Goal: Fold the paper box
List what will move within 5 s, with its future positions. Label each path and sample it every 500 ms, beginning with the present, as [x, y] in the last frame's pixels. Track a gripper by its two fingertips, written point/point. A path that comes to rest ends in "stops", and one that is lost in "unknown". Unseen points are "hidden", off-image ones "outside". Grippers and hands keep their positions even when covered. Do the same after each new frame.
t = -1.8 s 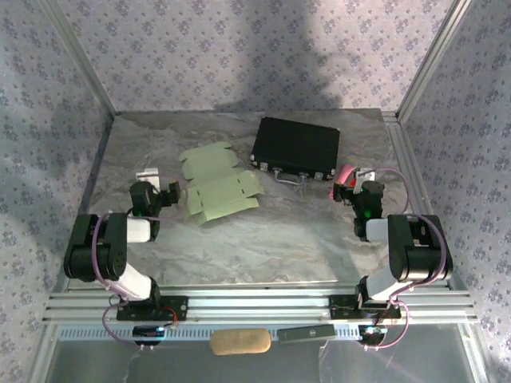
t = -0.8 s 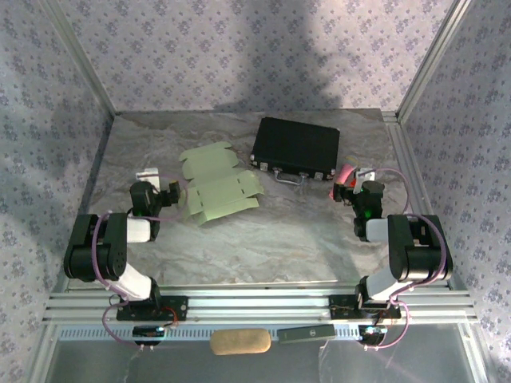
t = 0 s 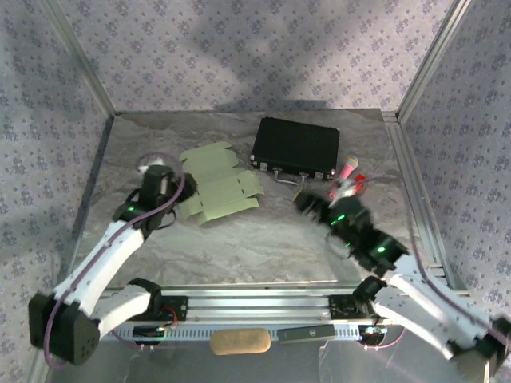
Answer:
light green paper box: [219, 183] [219, 183] [216, 181] [213, 175] [229, 167] [255, 173] [281, 179] [282, 178] [283, 177] [287, 171] [277, 181]
robot's left gripper: [170, 190]/[188, 180] [170, 202]/[183, 192] [165, 208]/[177, 199] [166, 215]/[178, 206] [164, 202]/[176, 191] [169, 199]/[181, 190] [207, 206]/[222, 209] [229, 207]/[247, 217] [234, 197]/[247, 203] [244, 190]/[244, 190] [227, 204]/[227, 204]
robot's right gripper: [300, 193]/[319, 200] [229, 212]/[244, 221] [221, 202]/[226, 211] [222, 202]/[222, 202] [221, 173]/[221, 173] [243, 181]/[243, 181] [275, 182]/[275, 182] [279, 180]/[279, 180] [279, 181]/[279, 182] [281, 157]/[292, 180] [289, 146]/[307, 171]

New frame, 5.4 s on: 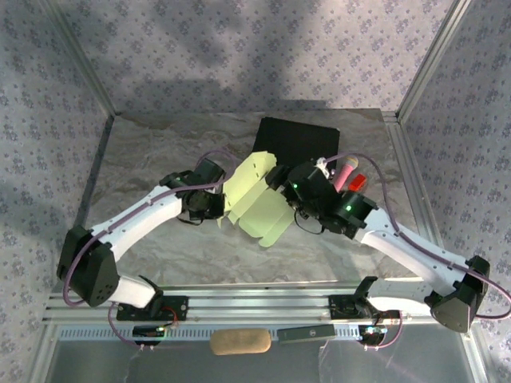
light green paper box: [262, 198] [266, 205] [270, 210] stops
robot's left gripper: [216, 213]/[216, 213] [221, 218]/[221, 218] [225, 219]/[225, 219] [225, 219]/[225, 219] [224, 218]/[224, 218] [216, 209]/[227, 212] [237, 206]/[250, 201] [240, 205]/[252, 196] [246, 200]/[255, 192] [215, 193]/[223, 186] [210, 213]/[212, 213]
robot's right gripper: [273, 176]/[293, 196] [269, 188]/[286, 206] [264, 184]/[275, 200] [255, 174]/[260, 185] [258, 180]/[260, 184] [262, 185]/[262, 185] stops

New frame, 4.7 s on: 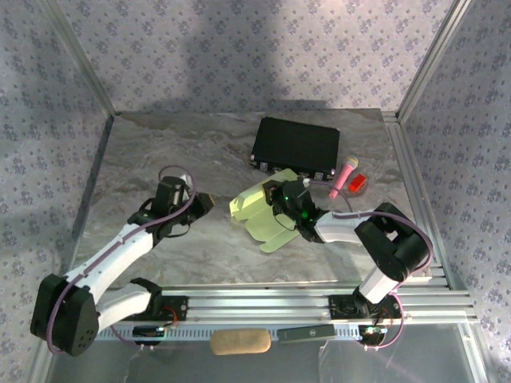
light green paper box: [271, 209] [271, 209] [276, 208] [279, 211] [281, 212] [282, 213] [283, 213] [282, 213] [280, 212] stops
robot's left gripper: [208, 204]/[212, 202] [216, 217]/[218, 217] [232, 216]/[234, 216] [238, 217]/[242, 218] [242, 213]/[251, 215] [244, 213]/[253, 215] [249, 217]/[255, 219] [249, 215]/[254, 217] [251, 213]/[254, 214] [250, 211]/[252, 212] [250, 208]/[251, 208]

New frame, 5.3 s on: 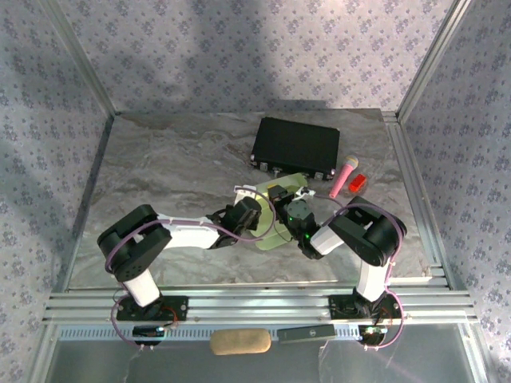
light green paper box: [277, 211] [275, 211] [271, 213] [267, 215] stops
robot's left gripper: [249, 207]/[251, 207] [244, 203]/[249, 204] [244, 201]/[244, 201] [241, 197]/[241, 197] [238, 196]/[243, 197] [234, 205]/[244, 205] [238, 203]/[239, 203] [235, 201]/[251, 202] [224, 207]/[231, 208] [234, 208]/[240, 210] [239, 200]/[244, 201]

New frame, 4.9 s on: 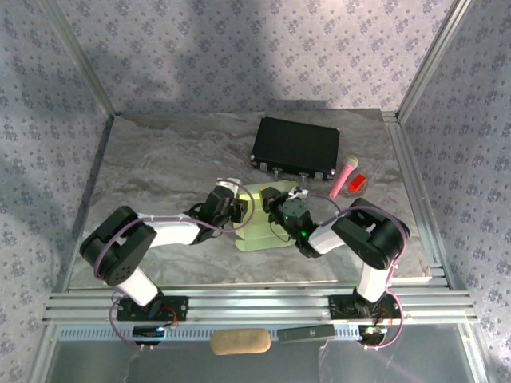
light green paper box: [266, 215] [266, 215] [261, 209] [257, 195] [257, 196] [256, 197] [258, 197] [259, 197] [258, 197] [256, 193] [252, 191]
robot's left gripper: [238, 201]/[244, 202] [238, 201]/[242, 201] [234, 199]/[234, 199] [226, 182]/[226, 182] [227, 183]/[228, 183] [227, 182]/[227, 182] [230, 183]/[230, 183] [232, 184]/[232, 184] [230, 182]/[231, 182] [230, 179]/[230, 179] [227, 172]/[228, 172]
robot's right gripper: [261, 190]/[261, 190] [261, 189]/[261, 189] [263, 186]/[267, 200] [316, 156]/[323, 161] [308, 178]/[317, 182] [281, 198]/[294, 205] [287, 184]/[295, 190] [281, 183]/[288, 188] [272, 182]/[279, 186] [273, 174]/[284, 176] [304, 163]/[311, 164]

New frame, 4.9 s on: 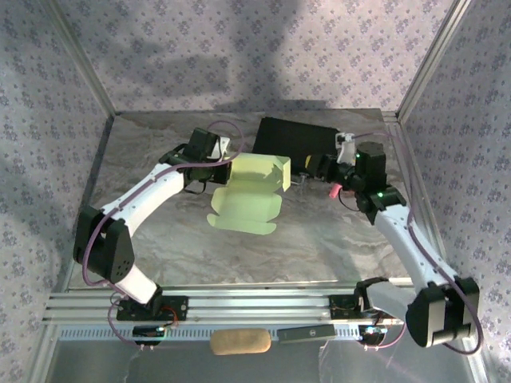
robot's right gripper: [307, 159]/[314, 161] [288, 173]/[296, 171] [279, 176]/[286, 173] [270, 180]/[277, 175] [268, 173]/[272, 171] [269, 171]/[269, 171] [269, 169]/[273, 168] [269, 167]/[276, 165] [272, 162]/[272, 162] [272, 160]/[280, 159] [280, 160]/[281, 160]

